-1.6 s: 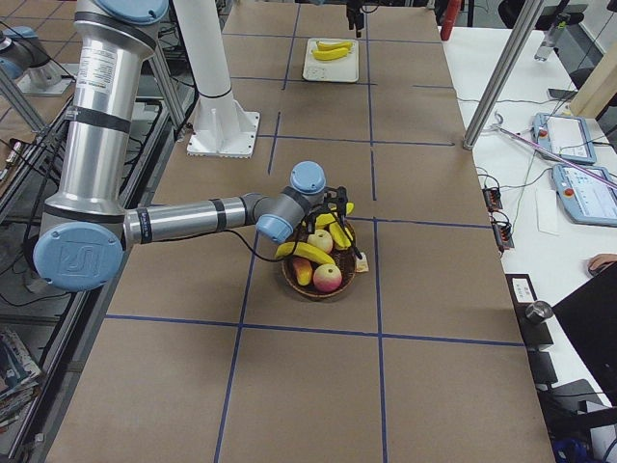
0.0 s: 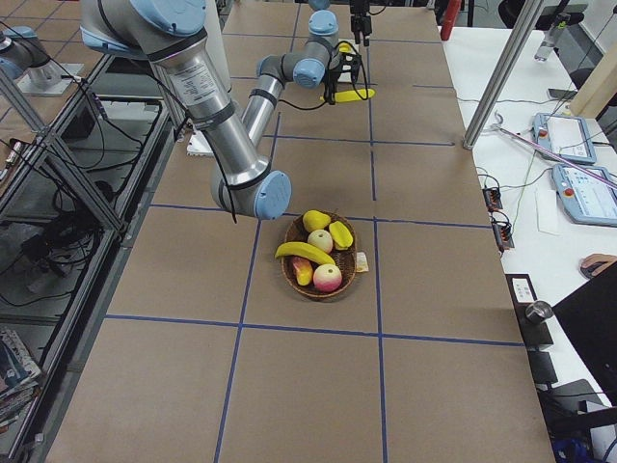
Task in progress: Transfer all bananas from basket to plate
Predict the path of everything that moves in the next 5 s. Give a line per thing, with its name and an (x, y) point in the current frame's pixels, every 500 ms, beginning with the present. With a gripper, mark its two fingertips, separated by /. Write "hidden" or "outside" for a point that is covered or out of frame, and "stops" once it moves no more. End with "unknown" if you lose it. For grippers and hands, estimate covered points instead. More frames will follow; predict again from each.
yellow banana: (349, 95) (345, 88) (341, 81) (337, 75) (337, 75) (337, 76) (337, 76) (342, 68) (342, 62) stops
robot's left gripper: (358, 46)/(366, 48) (354, 55)/(363, 54) (344, 67)/(352, 65) (332, 77)/(340, 77) (331, 80)/(336, 80) (332, 82)/(335, 82) (334, 81)/(337, 80) (342, 73)/(345, 75) (342, 60)/(343, 63) (341, 58)/(342, 62) (343, 53)/(346, 62)
robot's right gripper: (334, 96)/(333, 105) (321, 83)/(319, 91) (319, 78)/(317, 87) (318, 78)/(317, 86) (318, 78)/(317, 87) (318, 75)/(317, 87) (317, 64)/(314, 85) (316, 62)/(314, 84) (319, 67)/(316, 89) stops

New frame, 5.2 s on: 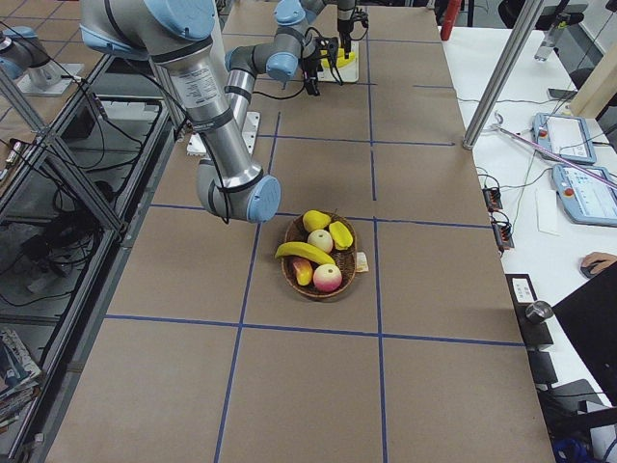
yellow banana: (306, 252) (306, 252) (306, 252) (306, 252) (306, 252) (306, 252) (306, 252) (320, 230) (339, 202) (352, 171) (348, 130)
robot's left gripper: (343, 50)/(346, 60) (344, 45)/(347, 52) (346, 44)/(349, 50) (347, 44)/(350, 51) (346, 46)/(349, 53) (346, 46)/(350, 53) (346, 46)/(350, 53) (346, 46)/(350, 53) (346, 48)/(350, 55) (348, 49)/(351, 54) (347, 46)/(352, 49)
robot's right gripper: (321, 74)/(318, 96) (316, 100)/(314, 122) (307, 138)/(309, 159) (297, 190)/(301, 211) (295, 229)/(298, 249) (295, 242)/(296, 262) (294, 245)/(296, 264) (294, 242)/(295, 251) (311, 222)/(311, 232) (342, 158)/(343, 168) (338, 106)/(338, 116)

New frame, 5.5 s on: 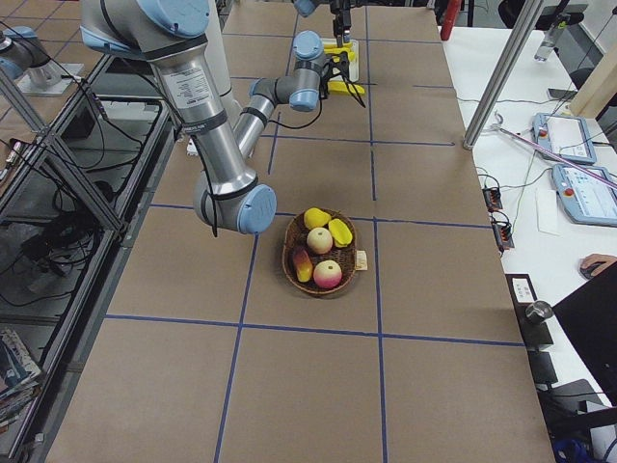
yellow banana: (343, 88) (338, 77) (333, 66) (330, 64) (327, 64) (327, 63) (331, 60) (335, 57) (338, 55) (338, 61) (337, 68)
robot's left gripper: (341, 50)/(347, 45) (342, 53)/(349, 46) (336, 62)/(343, 55) (330, 70)/(336, 64) (326, 74)/(331, 71) (325, 77)/(327, 75) (327, 76)/(329, 74) (341, 73)/(343, 72) (344, 63)/(346, 65) (343, 65)/(345, 67) (342, 67)/(345, 71)
robot's right gripper: (326, 86)/(327, 96) (315, 70)/(317, 80) (312, 63)/(313, 73) (310, 61)/(311, 71) (308, 62)/(310, 72) (306, 55)/(308, 69) (304, 47)/(307, 72) (300, 46)/(303, 72) (299, 51)/(303, 77) stops

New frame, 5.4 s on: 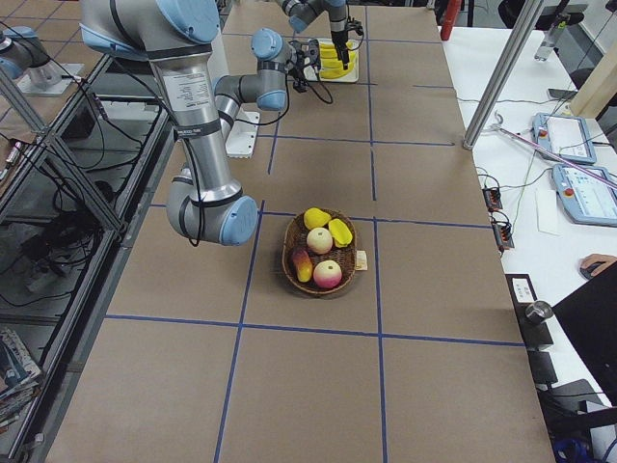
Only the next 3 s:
robot's left gripper: (340, 62)/(346, 71) (351, 42)/(353, 51) (360, 7)/(359, 18) outside outside stops
robot's right gripper: (305, 60)/(308, 86) (327, 96)/(329, 119) (362, 155)/(370, 176) (368, 222)/(377, 251) (354, 261)/(359, 293) (335, 301)/(335, 336) (332, 305)/(331, 341)

